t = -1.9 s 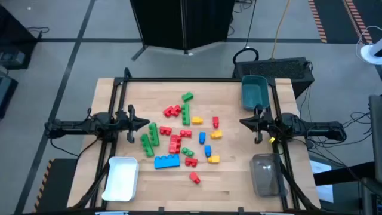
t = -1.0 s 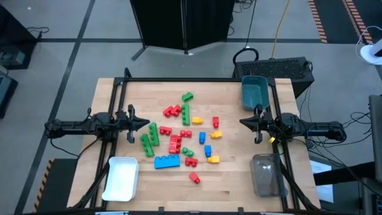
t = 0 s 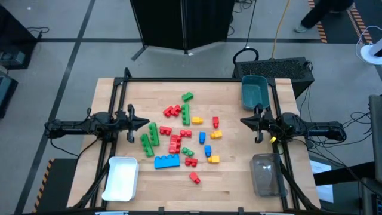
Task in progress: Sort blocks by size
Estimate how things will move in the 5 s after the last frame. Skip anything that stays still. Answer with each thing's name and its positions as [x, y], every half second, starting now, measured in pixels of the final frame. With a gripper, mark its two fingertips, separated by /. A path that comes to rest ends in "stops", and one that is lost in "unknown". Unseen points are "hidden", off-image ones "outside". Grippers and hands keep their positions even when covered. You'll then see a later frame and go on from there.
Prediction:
robot's left gripper: [150, 121]/[150, 121] [145, 115]/[145, 115] [147, 107]/[147, 107] [154, 106]/[156, 111] [160, 106]/[162, 112] [163, 102]/[165, 108] [164, 113]/[165, 119] [164, 117]/[165, 124] [163, 120]/[164, 126] [163, 115]/[164, 122] [163, 115]/[164, 121]
robot's right gripper: [240, 120]/[240, 120] [246, 113]/[246, 113] [239, 106]/[239, 106] [222, 108]/[222, 107] [215, 114]/[217, 109] [216, 117]/[220, 112] [216, 119]/[219, 112] [214, 122]/[216, 114] [213, 124]/[214, 115] [216, 126]/[216, 117] [216, 126]/[218, 118]

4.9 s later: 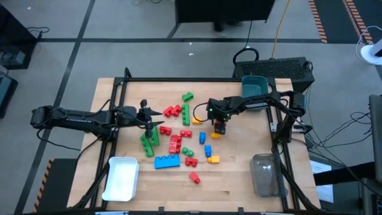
small red block: [221, 123] [223, 123] hidden hidden hidden hidden hidden hidden [257, 89] [256, 90] [254, 92]
robot's right gripper: [216, 126]/[217, 118] [215, 124]/[220, 117] [217, 125]/[222, 118] [218, 123]/[221, 120] [219, 123]/[221, 119] [225, 109]/[228, 106] [239, 94]/[243, 91] [248, 87]/[253, 85] [252, 87]/[257, 85] [250, 90]/[254, 88] [250, 91]/[255, 89]

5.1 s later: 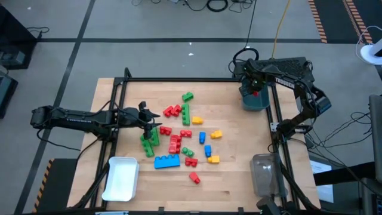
robot's right gripper: [250, 91]/[255, 89] [249, 91]/[255, 88] [235, 88]/[240, 85] [219, 95]/[223, 91] [199, 114]/[202, 108] [184, 118]/[187, 112] [182, 123]/[183, 116] [191, 143]/[193, 137] [200, 138]/[205, 133] stops

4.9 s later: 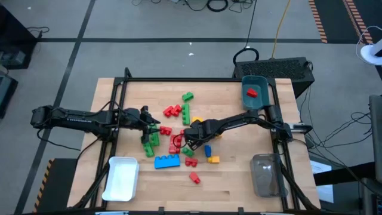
robot's right gripper: [198, 139]/[203, 135] [200, 135]/[204, 132] [216, 117]/[220, 113] [240, 102]/[245, 100] [245, 98]/[250, 97] [249, 95]/[255, 94] [248, 93]/[254, 91] [226, 96]/[231, 92] [206, 123]/[210, 118] [198, 154]/[201, 149] [202, 170]/[204, 162]

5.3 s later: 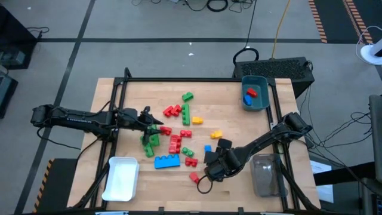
robot's right gripper: [214, 162]/[215, 155] [214, 162]/[215, 155] [213, 162]/[214, 155] [213, 159]/[214, 154] [214, 151]/[214, 147] [225, 126]/[227, 122] [241, 105]/[245, 103] [249, 96]/[253, 94] [249, 96]/[256, 94] [235, 98]/[241, 94] [222, 118]/[224, 111]

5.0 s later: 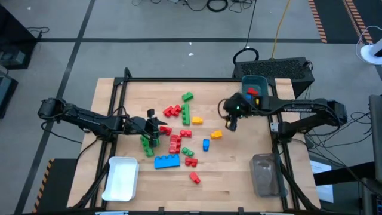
small yellow block: [216, 134] [216, 134] [216, 135] [216, 133] [216, 124] [228, 115] [239, 105] [251, 96] [251, 96] [251, 96] hidden
robot's right gripper: [222, 118]/[224, 111] [216, 133]/[215, 126] [216, 139]/[215, 129] [216, 138]/[216, 133] [216, 128]/[217, 123] [224, 103]/[227, 100] [240, 90]/[244, 89] [248, 91]/[253, 89] [245, 93]/[251, 91] [221, 92]/[226, 88] [213, 103]/[216, 97]

